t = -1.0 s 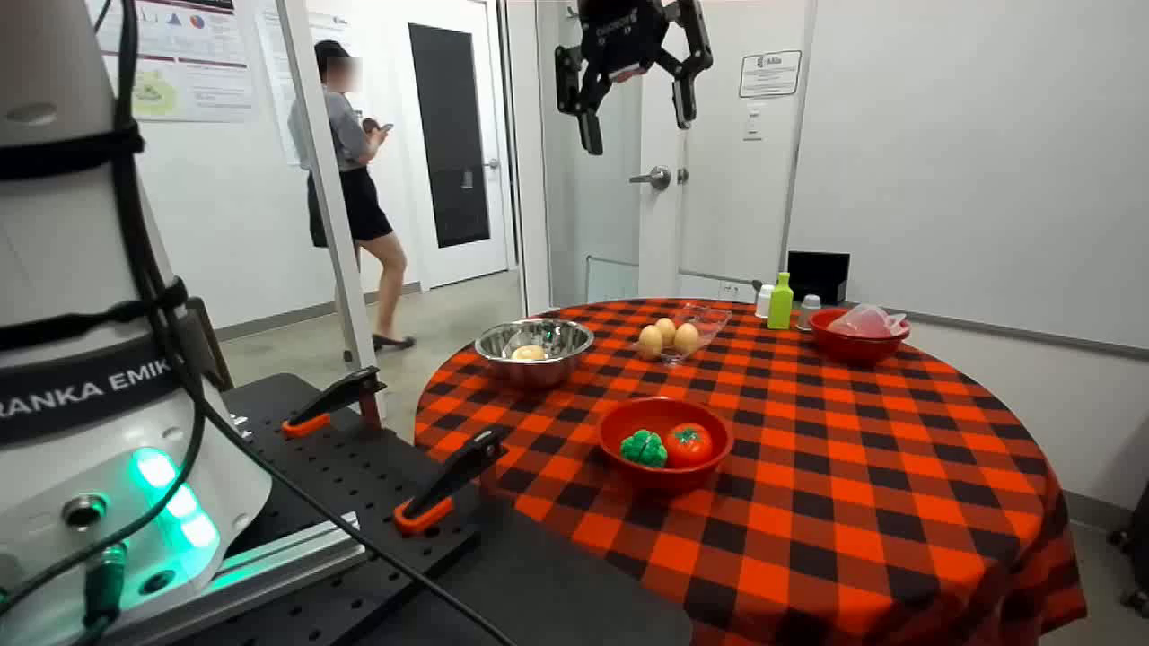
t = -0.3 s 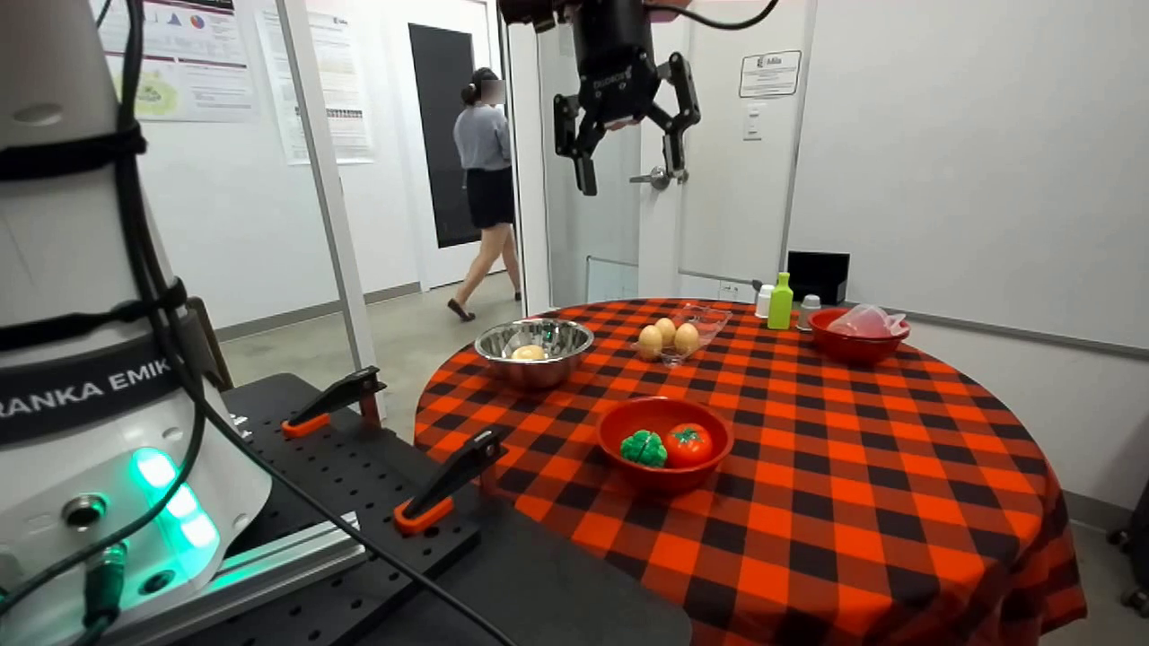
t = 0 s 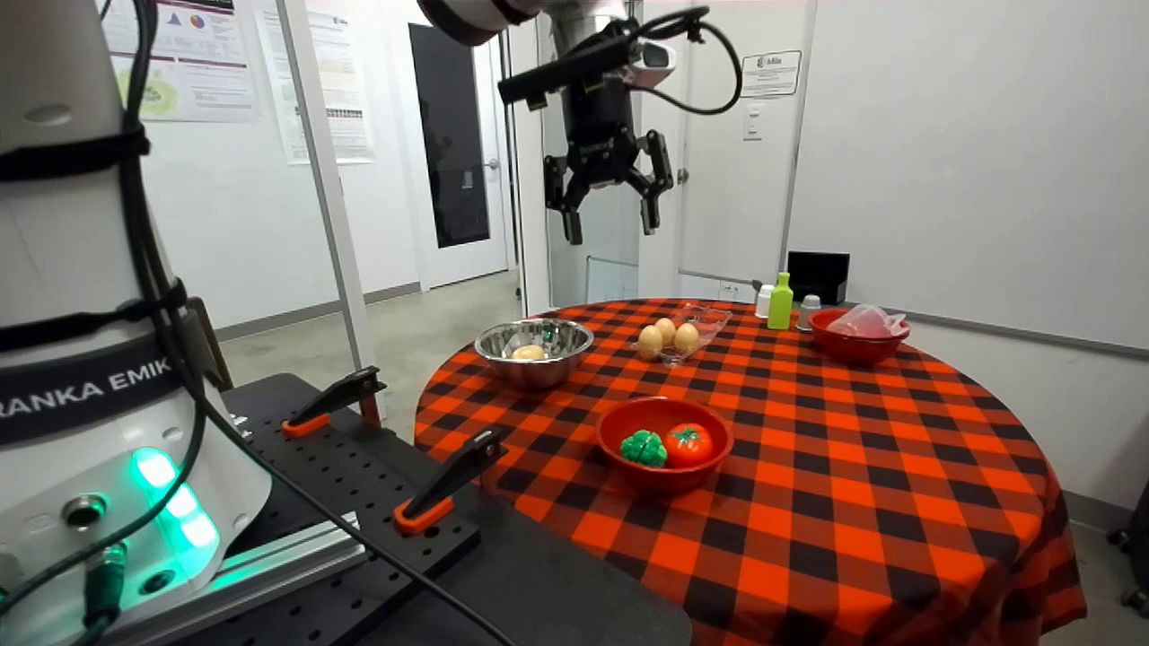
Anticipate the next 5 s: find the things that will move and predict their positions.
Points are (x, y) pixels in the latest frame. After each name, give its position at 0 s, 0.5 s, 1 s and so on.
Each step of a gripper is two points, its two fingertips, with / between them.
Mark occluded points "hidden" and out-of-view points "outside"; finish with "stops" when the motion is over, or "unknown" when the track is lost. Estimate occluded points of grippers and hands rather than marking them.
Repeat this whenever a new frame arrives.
brown egg: (530, 357) (530, 357) (530, 357) (530, 357) (530, 357) (530, 357) (528, 356) (531, 349) (538, 337) (546, 324) (586, 309)
gripper: (653, 231)/(584, 242) (603, 299)/(550, 295) (575, 323)/(531, 313) (568, 339)/(528, 326) (562, 351)/(523, 337) (555, 358)/(517, 345) (546, 361)/(515, 351) (540, 363)/(520, 357) (546, 358)/(526, 353) (558, 326)/(536, 324) (601, 311)/(576, 312)

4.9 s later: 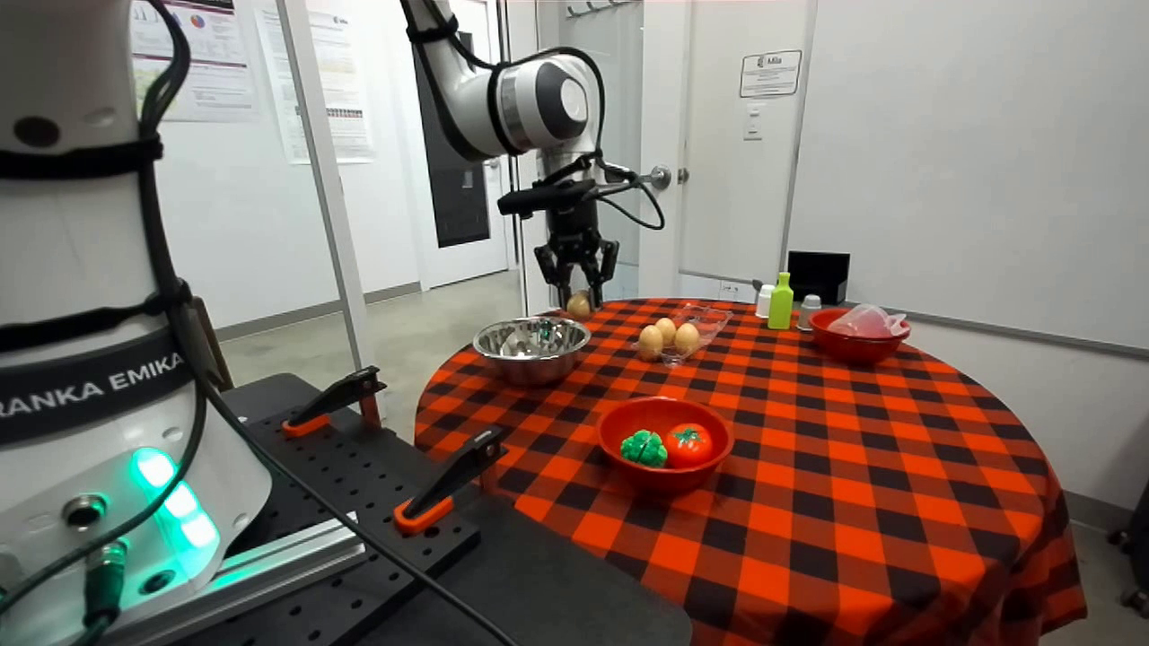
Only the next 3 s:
brown egg: (578, 307) (635, 324) (674, 353) (683, 371) stops
gripper: (592, 310)/(568, 310) (652, 326)/(625, 329) (694, 354)/(667, 355) (698, 374)/(673, 373) (704, 370)/(663, 367) (701, 329)/(652, 331) (681, 306)/(631, 313)

